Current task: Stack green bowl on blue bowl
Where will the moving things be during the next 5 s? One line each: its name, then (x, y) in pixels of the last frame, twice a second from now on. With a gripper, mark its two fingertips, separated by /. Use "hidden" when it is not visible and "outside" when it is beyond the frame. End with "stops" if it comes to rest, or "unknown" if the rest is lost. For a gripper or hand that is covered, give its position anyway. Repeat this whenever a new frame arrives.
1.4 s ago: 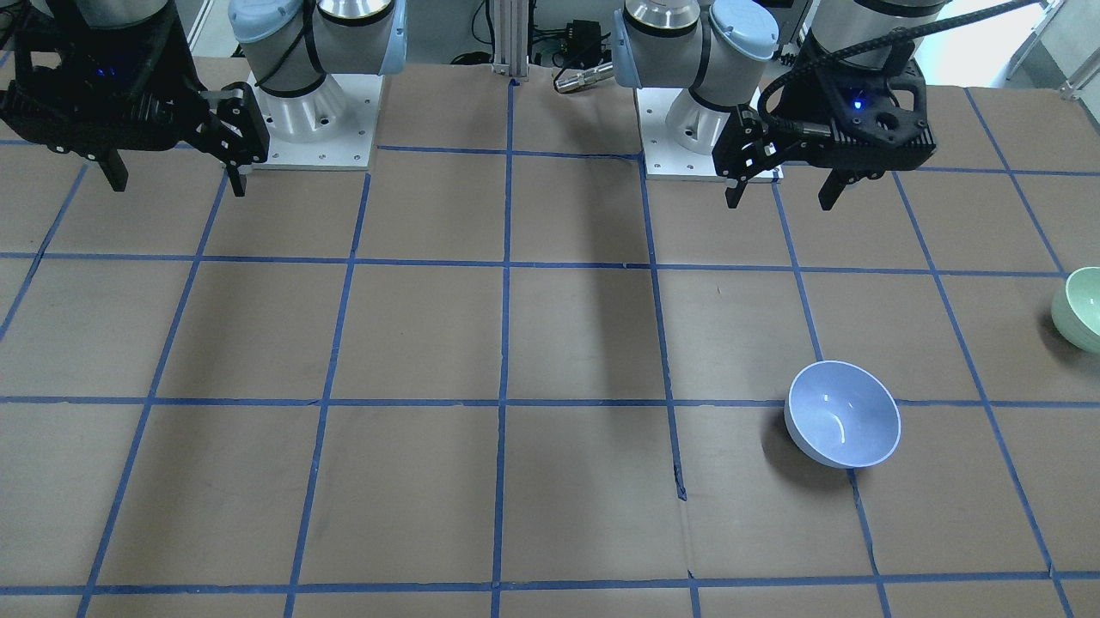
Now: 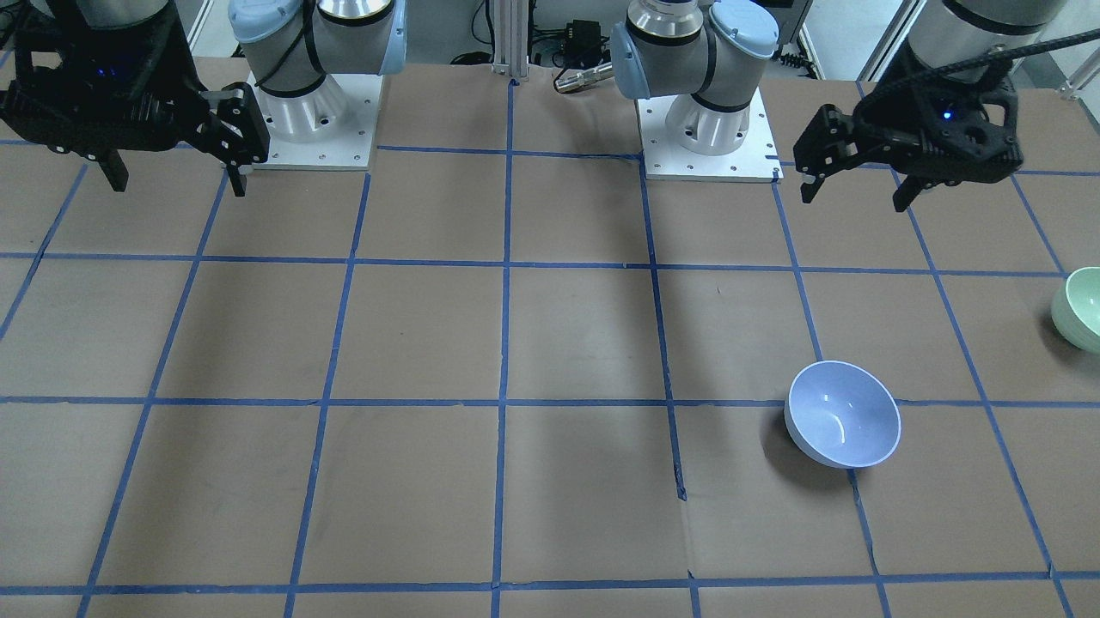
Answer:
robot's left gripper: (892, 207)/(808, 198) (1005, 199)/(930, 178) (1079, 200)/(1012, 170) outside/(1048, 173) outside/(1060, 194) outside/(1075, 215) outside/(1073, 236) outside/(1073, 247) (1098, 297)/(1066, 253) (1093, 300)/(1060, 256) (1092, 305)/(1059, 261)

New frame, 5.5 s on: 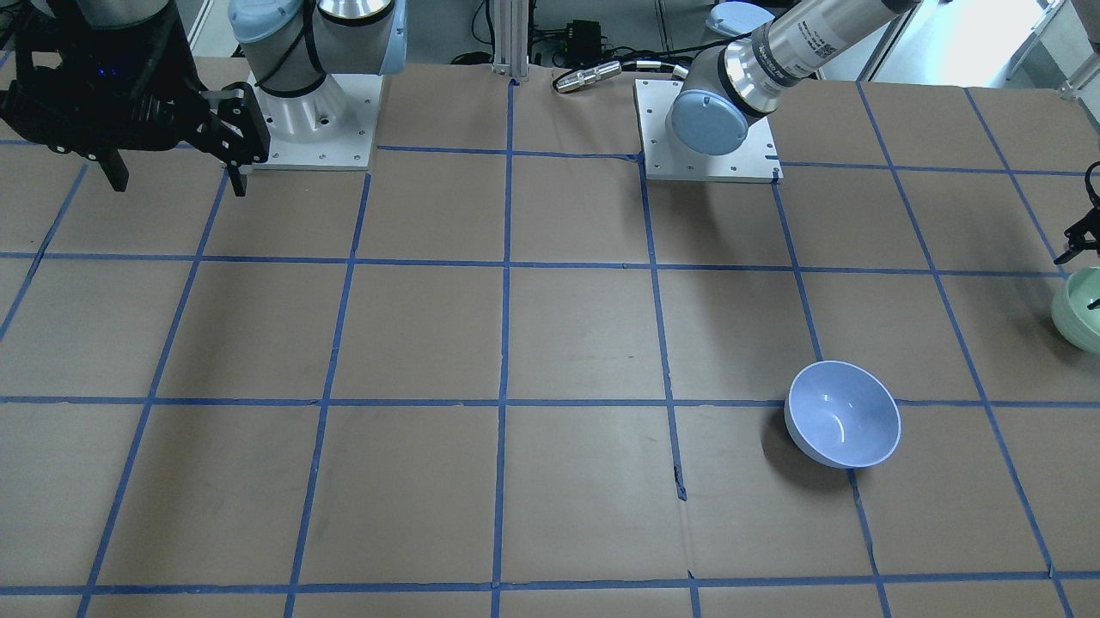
robot's left gripper: (1091, 307)/(1060, 265) (1088, 306)/(1058, 267) (1086, 305)/(1059, 269) (1085, 305)/(1059, 270) (1082, 303)/(1061, 273) (1078, 299)/(1062, 278) (1074, 292)/(1069, 284) (1074, 288)/(1073, 286) (1081, 285)/(1080, 282) (1092, 284)/(1090, 282) (1097, 287)/(1095, 285)

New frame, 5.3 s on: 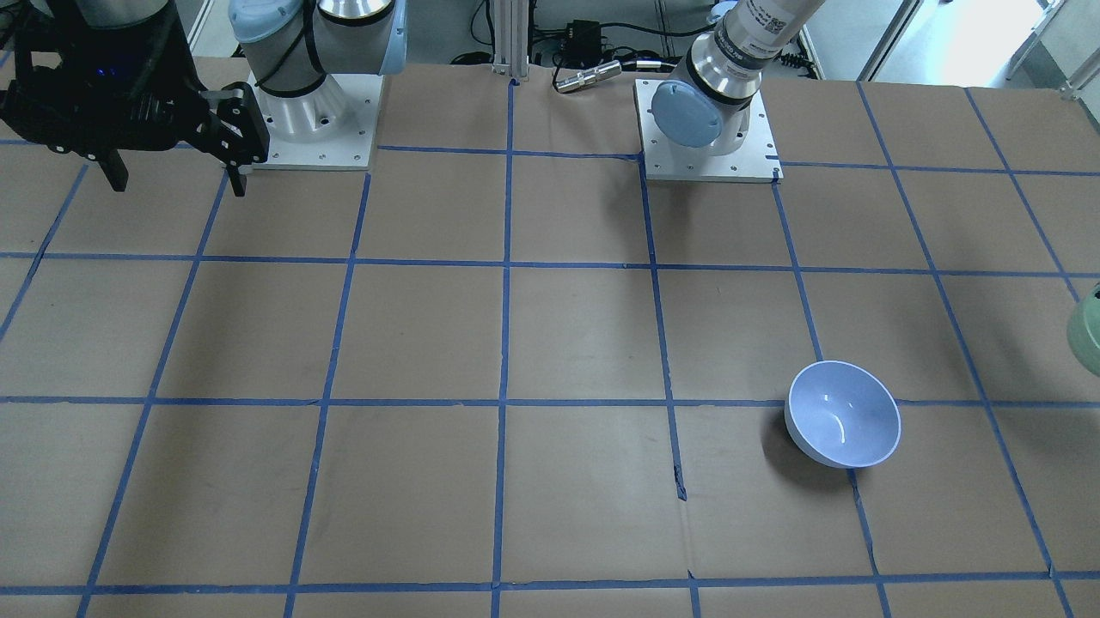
green bowl: (1098, 333) (1079, 368) (1036, 388) (978, 399) (920, 409) (904, 399) (888, 394) (871, 398) (857, 404) (847, 409) (847, 409)
robot's left gripper: (1098, 296)/(1098, 293) (1069, 322)/(1067, 319) (989, 345)/(987, 342) (892, 361)/(890, 358) (871, 356)/(869, 353) (862, 342)/(859, 339) (837, 347)/(835, 344) (832, 350)/(830, 348) (833, 351)/(830, 348) (863, 367)/(821, 327) (884, 315)/(828, 273)

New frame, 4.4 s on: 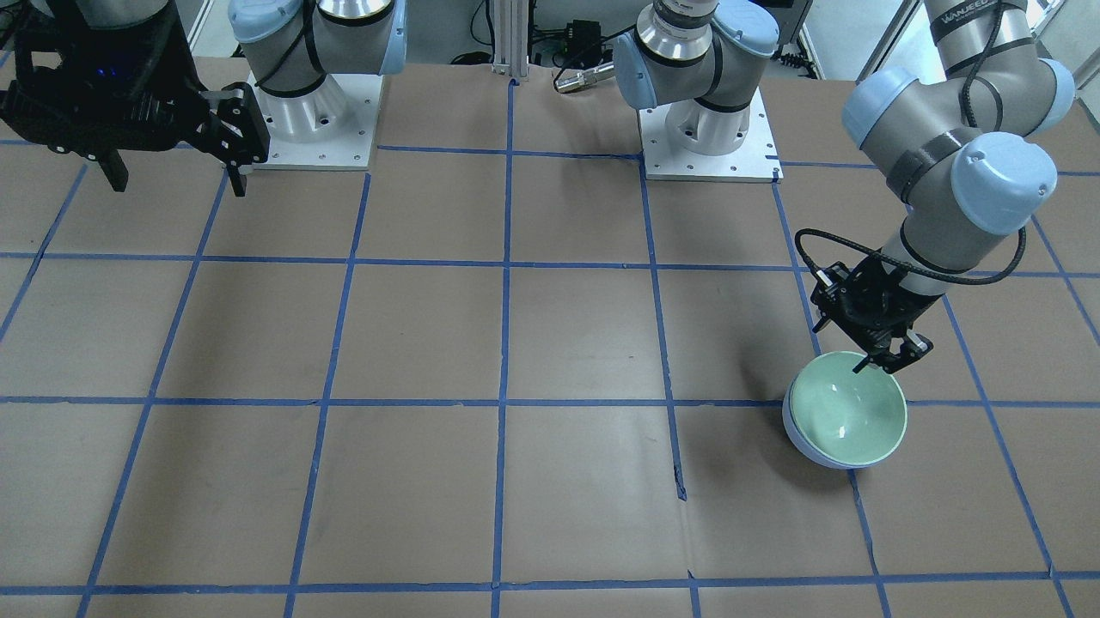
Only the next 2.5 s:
robot's left gripper: (851, 365)/(820, 334) (882, 333)/(830, 290) (865, 277)/(797, 243) (830, 242)/(750, 226) (819, 227)/(737, 222) (812, 219)/(729, 218)

